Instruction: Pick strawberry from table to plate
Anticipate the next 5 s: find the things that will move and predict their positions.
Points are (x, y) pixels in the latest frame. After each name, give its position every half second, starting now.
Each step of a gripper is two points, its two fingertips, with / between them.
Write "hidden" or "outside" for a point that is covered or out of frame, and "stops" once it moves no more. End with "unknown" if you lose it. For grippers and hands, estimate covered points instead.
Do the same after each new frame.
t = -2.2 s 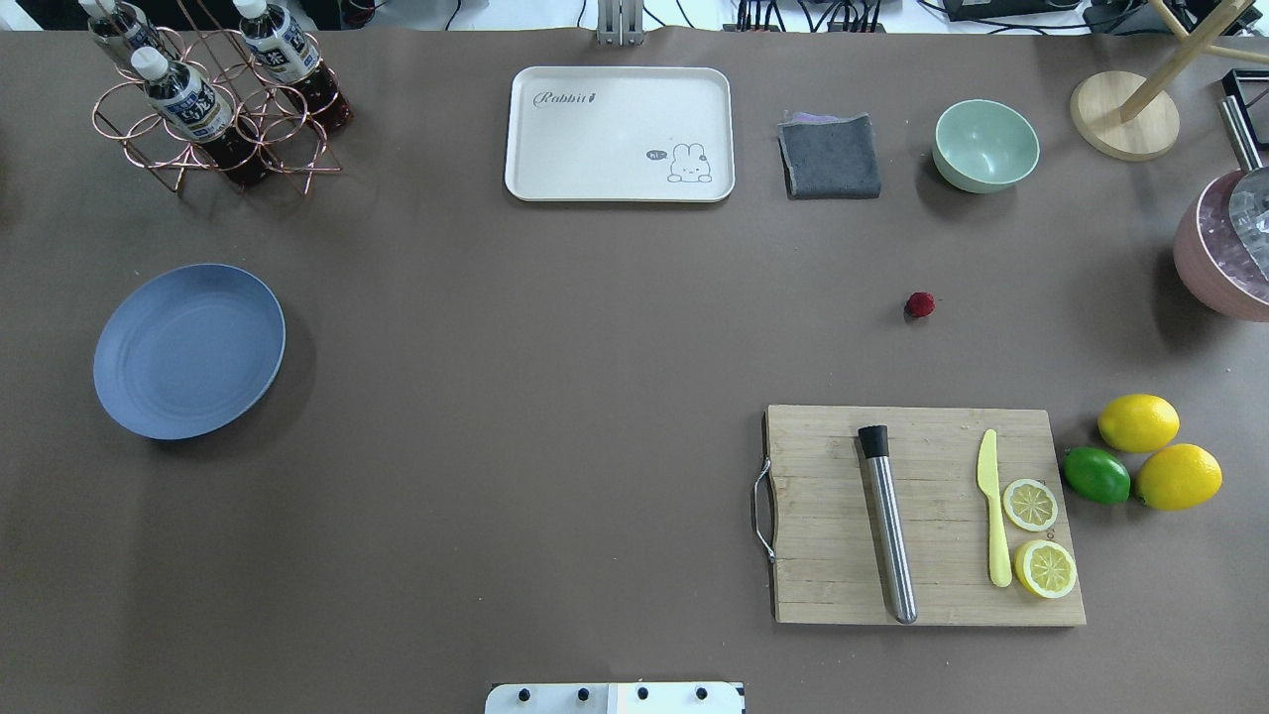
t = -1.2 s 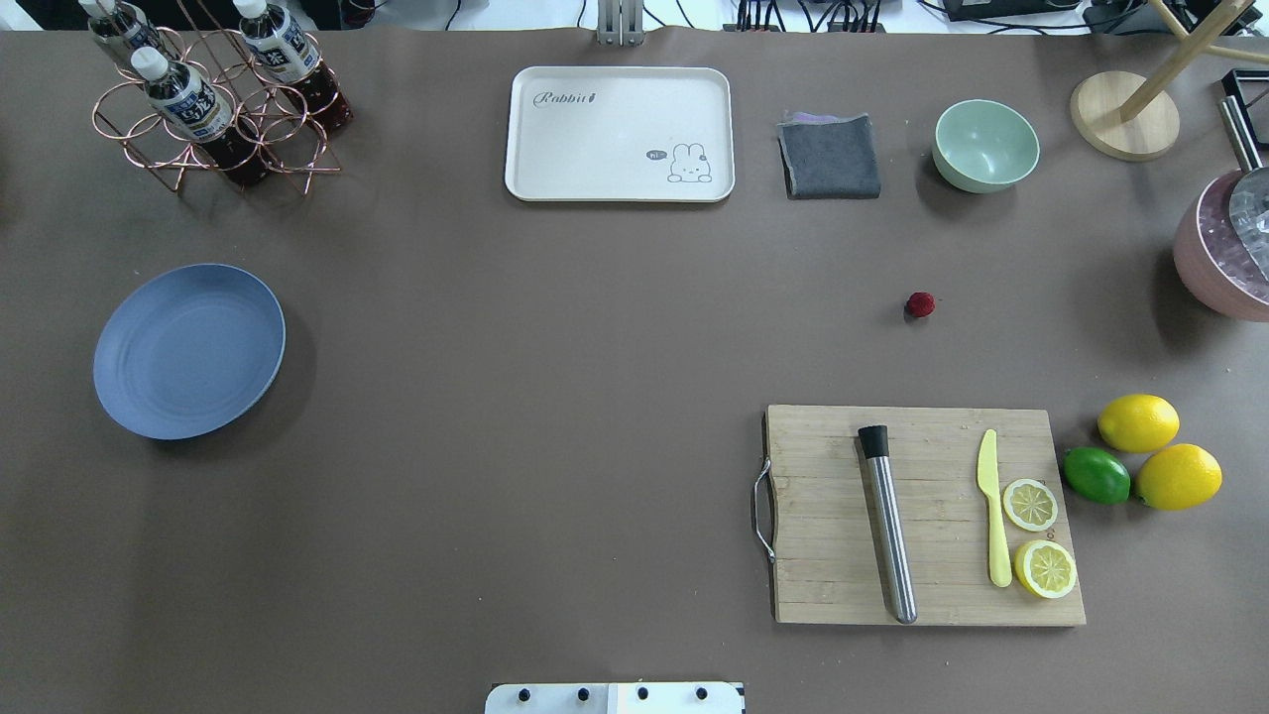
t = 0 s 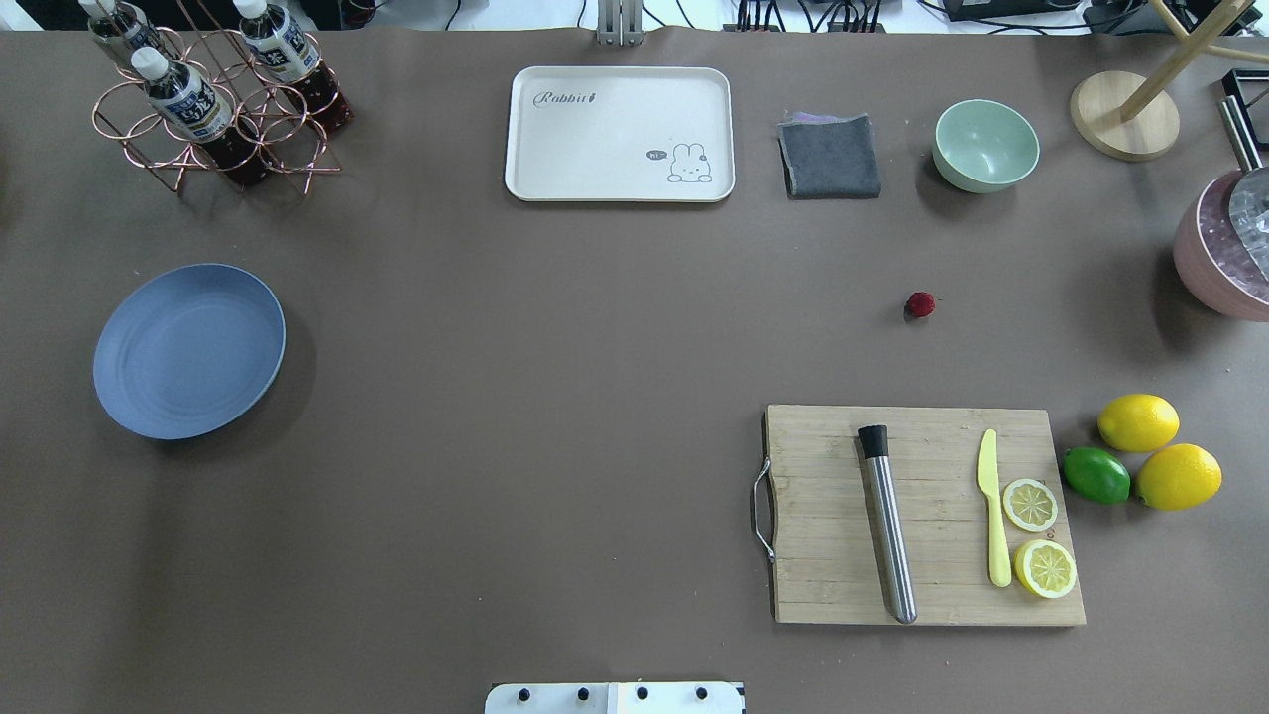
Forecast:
blue plate: (190, 351) (190, 351) (190, 351) (190, 351) (190, 351) (191, 351) (208, 342) (245, 334) (396, 328) (547, 321) (614, 331)
robot's left gripper: outside outside outside (28, 311)/(82, 312) (59, 323)/(109, 322) (88, 338)/(128, 338) (108, 341)/(134, 342) (150, 318)/(152, 317) (284, 296)/(286, 296) (458, 318)/(460, 317) (526, 347)/(528, 347)
robot's right gripper: outside outside (1159, 230)/(1228, 217) (1051, 232)/(1124, 226) (1024, 239)/(1096, 234) (1024, 240)/(1097, 235) (1025, 241)/(1098, 236) (1025, 242)/(1098, 237) stops

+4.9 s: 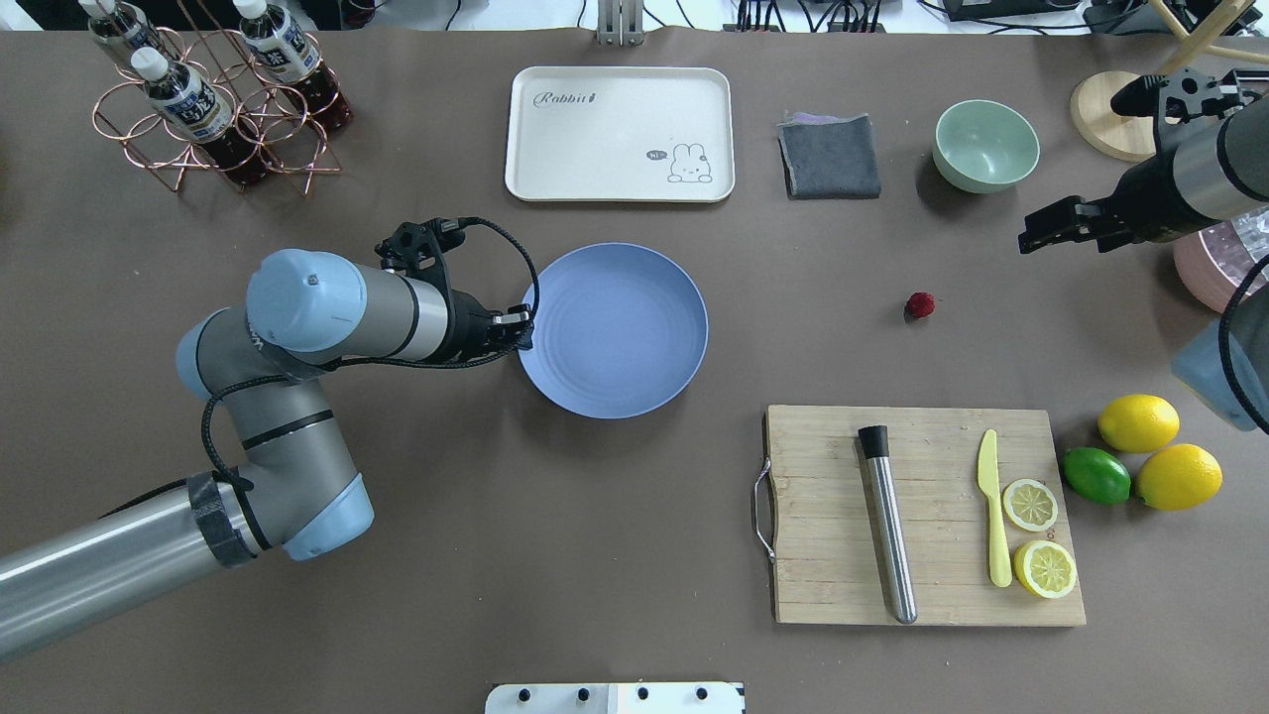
red strawberry: (920, 305) (920, 305) (920, 305) (920, 305) (920, 305) (922, 305) (914, 300) (861, 288) (760, 284) (669, 301) (643, 324)
robot's left gripper: (524, 346)/(526, 346) (520, 344)/(526, 342) (386, 287)/(443, 273) (107, 215)/(170, 211) outside outside outside outside outside outside outside
robot's right gripper: (1020, 246)/(1093, 244) (1009, 257)/(1082, 254) (973, 270)/(1045, 269) (926, 306)/(997, 307) (892, 301)/(958, 300) (894, 305)/(952, 302) (904, 305)/(927, 304) (857, 286)/(881, 287) (741, 283)/(765, 287) (653, 300)/(678, 305) (630, 326)/(655, 330)

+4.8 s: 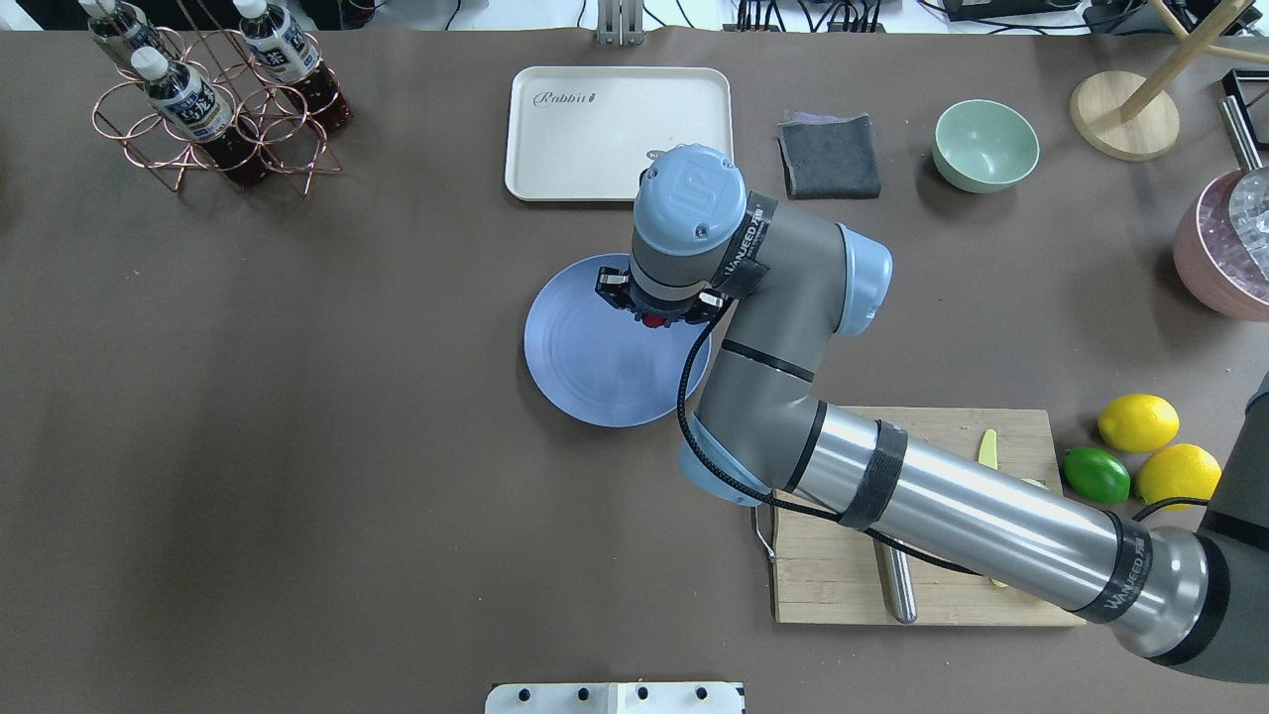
red strawberry: (652, 315) (631, 337) hidden hidden hidden (615, 343) stops
robot's right gripper: (640, 315)/(665, 320) (618, 339)/(643, 343) (604, 338)/(628, 343) (601, 340)/(625, 345) (596, 339)/(636, 347) (597, 296)/(667, 312) (733, 210)/(807, 222) (958, 181)/(1039, 177) (1203, 209)/outside outside outside

